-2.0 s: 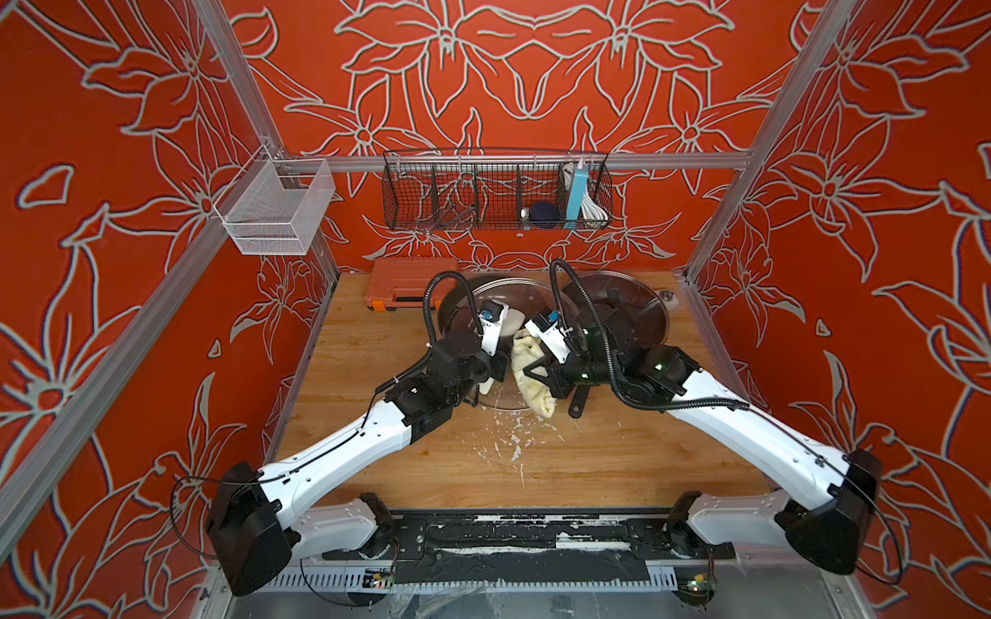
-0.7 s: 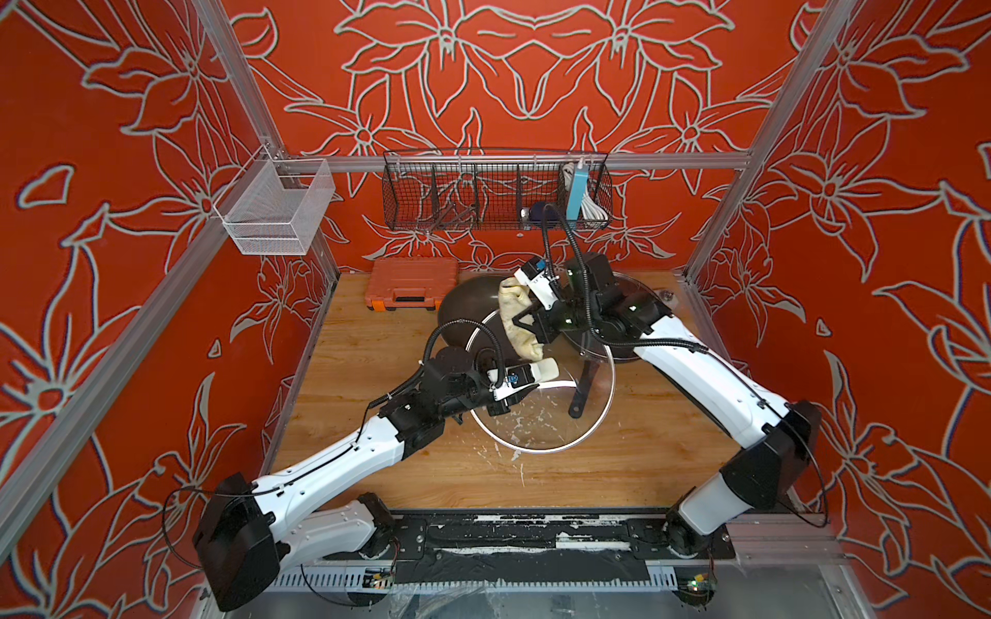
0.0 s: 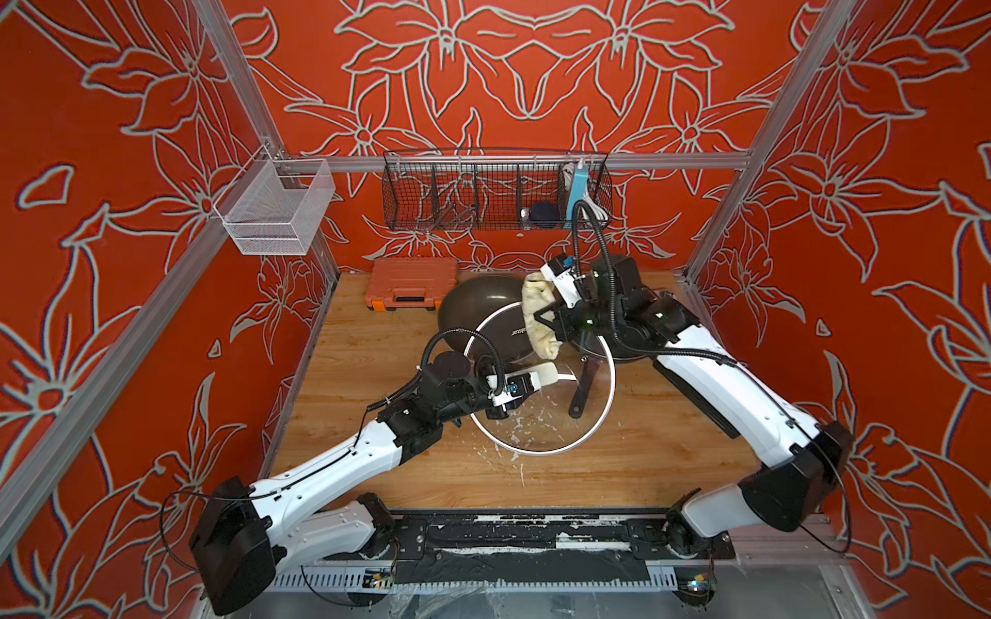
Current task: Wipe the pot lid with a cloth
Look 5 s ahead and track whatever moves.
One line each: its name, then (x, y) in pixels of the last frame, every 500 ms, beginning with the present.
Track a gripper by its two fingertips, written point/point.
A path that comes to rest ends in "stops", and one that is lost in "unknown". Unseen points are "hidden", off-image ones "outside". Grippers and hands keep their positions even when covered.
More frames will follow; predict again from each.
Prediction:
glass pot lid with cream handle: (540, 376) (534, 370) (527, 355) (523, 349) (519, 347) (516, 345) (489, 330) stops
pale yellow cloth: (540, 316) (585, 336) (567, 360) (546, 375) (568, 368) (590, 361) (570, 381) (565, 384) (530, 415) (533, 418) (540, 415)
robot's left gripper: (532, 367)/(537, 387) (524, 355)/(533, 373) (519, 337)/(533, 351) (515, 333)/(530, 343) (512, 331)/(527, 341) (501, 328)/(516, 337) (472, 314)/(488, 319) (476, 313)/(491, 317) (475, 307)/(490, 311) stops
robot's right gripper: (536, 316)/(537, 314) (581, 334)/(583, 334) (561, 360)/(563, 359) (532, 373)/(533, 372) (564, 363)/(566, 362) (583, 357)/(585, 356) (563, 378)/(564, 377) (557, 381)/(559, 379) (523, 413)/(527, 410) (519, 418)/(534, 406) (521, 411)/(544, 388)

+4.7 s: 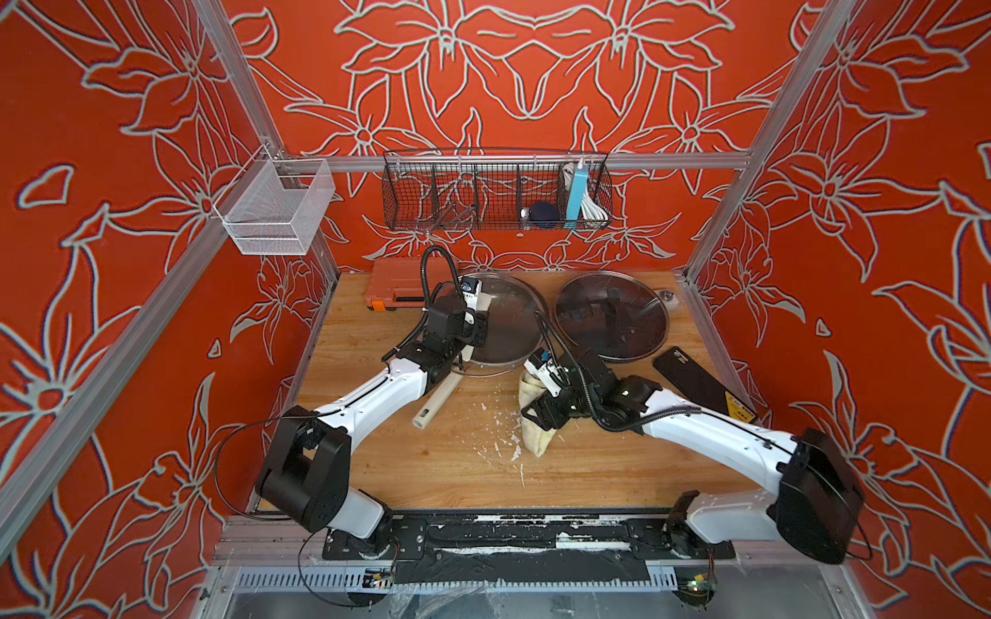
pale yellow cloth: (537, 415) (542, 415) (549, 420) (557, 429) stops
robot's right gripper: (523, 413)/(540, 398) (521, 416)/(546, 391) (529, 393)/(557, 371) (562, 371)/(587, 356) (577, 393)/(593, 384) (577, 392)/(594, 384) (577, 392)/(594, 383) (576, 391)/(594, 383) (578, 405)/(592, 399) (569, 429)/(569, 429) (556, 435)/(572, 426)

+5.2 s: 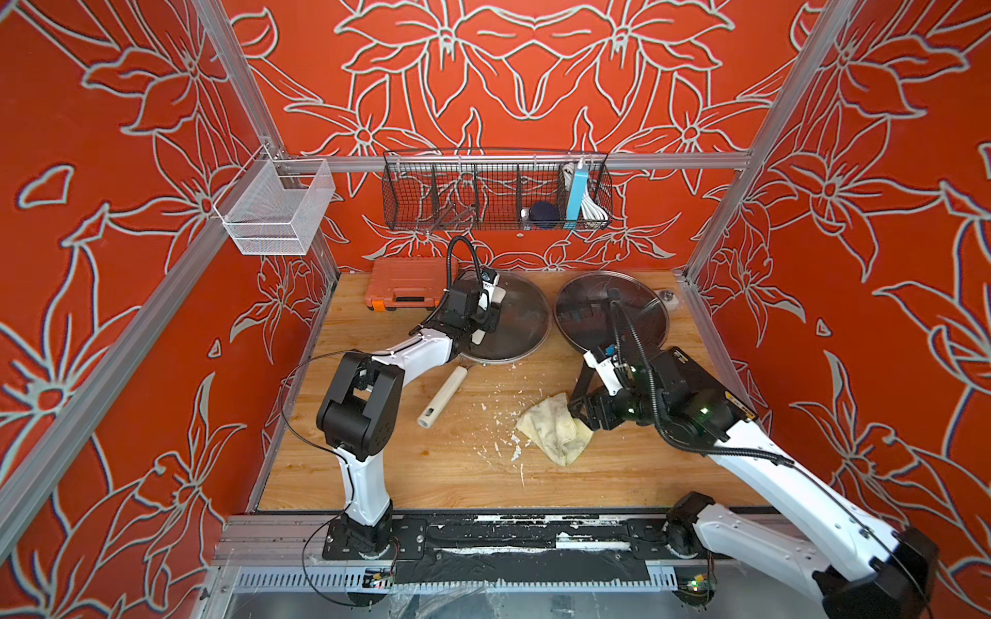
robot's left gripper: (486, 299)/(499, 305) (482, 299)/(495, 304) (486, 298)/(499, 303) (488, 301)/(501, 306) (487, 301)/(503, 307) (475, 279)/(510, 291) (428, 298)/(466, 305) (384, 350)/(421, 349) (381, 366)/(417, 364) (391, 369)/(426, 369) (388, 369)/(424, 369)
robot's right gripper: (569, 407)/(592, 396) (580, 394)/(606, 384) (577, 392)/(608, 380) (577, 389)/(608, 377) (577, 388)/(609, 376) (585, 368)/(621, 359) (616, 355)/(657, 354) (651, 359)/(694, 368) (657, 359)/(699, 368) (636, 364)/(675, 367) (635, 363)/(674, 365)

